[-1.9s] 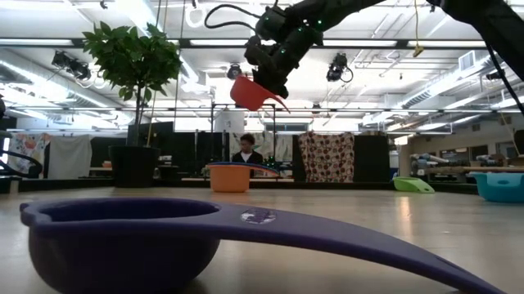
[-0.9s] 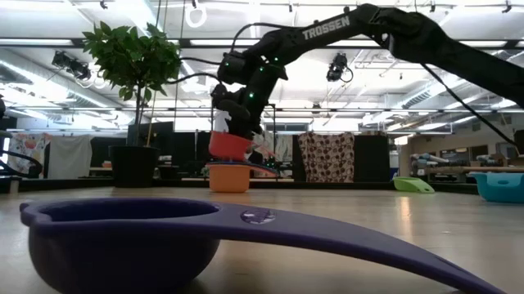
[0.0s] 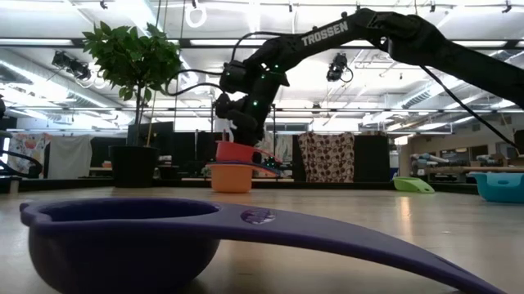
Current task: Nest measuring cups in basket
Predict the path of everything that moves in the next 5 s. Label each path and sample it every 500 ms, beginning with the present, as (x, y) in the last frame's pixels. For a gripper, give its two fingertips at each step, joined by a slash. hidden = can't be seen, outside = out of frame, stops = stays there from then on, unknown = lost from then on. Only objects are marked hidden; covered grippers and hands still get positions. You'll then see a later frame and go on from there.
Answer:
red measuring cup: (238, 154) (240, 158) (238, 158) (234, 156) (231, 158) (240, 160) (239, 167) stops
robot's right gripper: (231, 162)/(232, 162) (231, 162)/(232, 162) (230, 156)/(231, 156) (231, 147)/(232, 147) (230, 152)/(231, 152) (237, 157)/(237, 157) (236, 159)/(237, 160) (245, 131)/(245, 135) (259, 120)/(259, 123) (256, 156)/(256, 156) (264, 177)/(264, 177)

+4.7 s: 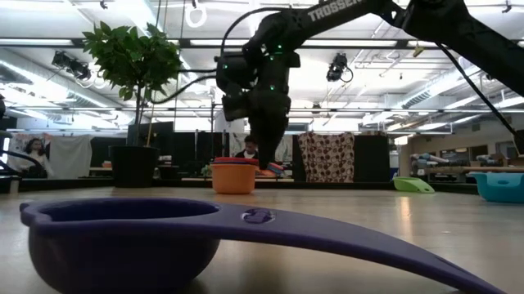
robot's left gripper: outside outside outside (160, 22)/(162, 20) (182, 51)/(183, 50) (192, 93)/(192, 93) (206, 131)/(206, 131) (208, 154)/(208, 153) (218, 167)/(218, 167) (225, 174)/(225, 174) (225, 177)/(225, 177)
robot's right gripper: (262, 168)/(262, 169) (266, 176)/(266, 176) (270, 170)/(270, 170) (280, 98)/(280, 98) (317, 52)/(317, 52) (356, 35)/(356, 35) (322, 85)/(322, 85) (285, 137)/(285, 137) (282, 167)/(282, 167) (278, 160)/(278, 160) (284, 163)/(284, 163)

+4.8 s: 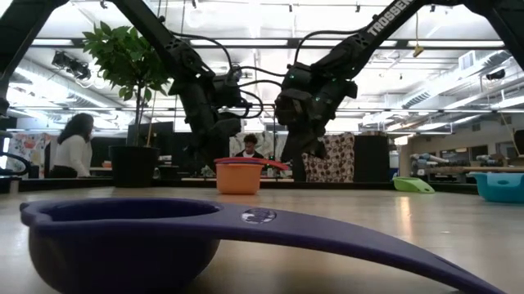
red measuring cup: (242, 167) (242, 165) (242, 162) (253, 167) stops
orange measuring cup: (239, 178) (240, 176) (241, 174) (252, 178) stops
dark blue measuring cup: (242, 171) (242, 169) (242, 167) (253, 171) stops
robot's left gripper: (224, 177)/(224, 177) (229, 175)/(229, 175) (234, 173)/(234, 173) (237, 173)/(237, 173) (218, 153)/(219, 153) (209, 104)/(209, 104) (211, 98)/(211, 98) (211, 98)/(212, 97) (215, 96)/(215, 96) stops
robot's right gripper: (281, 160)/(281, 160) (283, 182)/(283, 182) (261, 159)/(261, 159) (268, 160)/(268, 160) (306, 129)/(306, 129) (373, 86)/(373, 88) (408, 66)/(402, 79) (457, 70)/(442, 87) outside/(506, 116) outside/(514, 159) outside/(513, 183)

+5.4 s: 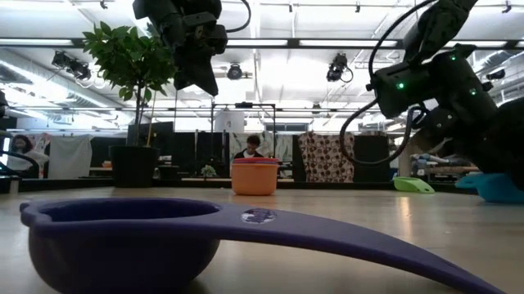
teal measuring cup: (498, 187) (457, 176) (417, 164) (407, 174) (398, 184) (391, 185) (386, 185) stops
robot's left gripper: (218, 95)/(218, 94) (218, 95)/(218, 94) (216, 100)/(216, 99) (208, 105)/(208, 104) (207, 105)/(207, 104) (207, 105)/(207, 104) (207, 105)/(207, 104) (210, 101)/(210, 101) (243, 70)/(243, 70) (295, 32)/(293, 25) (328, 80)/(324, 79)
robot's right gripper: outside/(519, 193) (488, 188)/(488, 189) (420, 171)/(420, 171) (387, 178)/(389, 178) (382, 192)/(384, 192) (362, 187)/(379, 190) (351, 164)/(365, 170) (352, 64)/(361, 77) outside outside outside

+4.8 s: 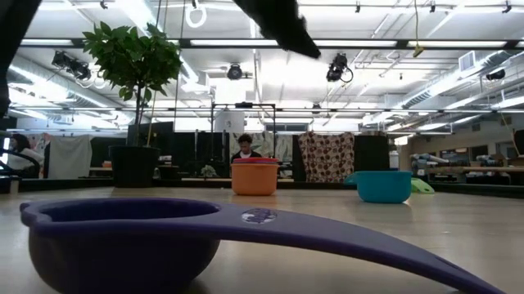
teal measuring cup: (382, 185) (382, 185) (382, 185) (382, 185) (382, 185) (375, 183) (351, 162) (317, 127) (292, 107) (278, 107) (265, 107)
robot's left gripper: (319, 56)/(317, 52) (350, 103)/(343, 105) (375, 146)/(368, 151) (377, 152)/(370, 158) (373, 153)/(366, 158) (376, 176)/(367, 183) (364, 200)/(362, 201) (342, 121)/(340, 121) (283, 118)/(282, 118) (276, 117)/(275, 117) (261, 114)/(260, 113)

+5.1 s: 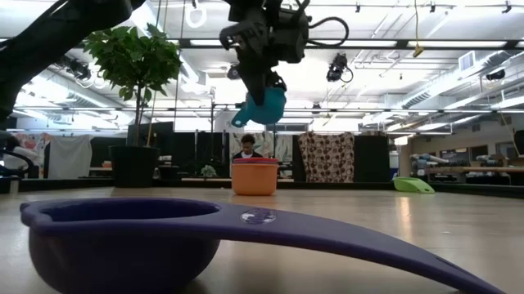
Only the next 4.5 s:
teal measuring cup: (262, 107) (269, 110) (261, 142) (256, 154) (253, 164) stops
robot's left gripper: (260, 108)/(259, 107) (269, 113)/(268, 112) (260, 151)/(260, 151) (259, 159)/(258, 159) (259, 160)/(256, 157) (267, 114)/(264, 111) (259, 31)/(258, 25) outside (202, 10)/outside (181, 12)/outside

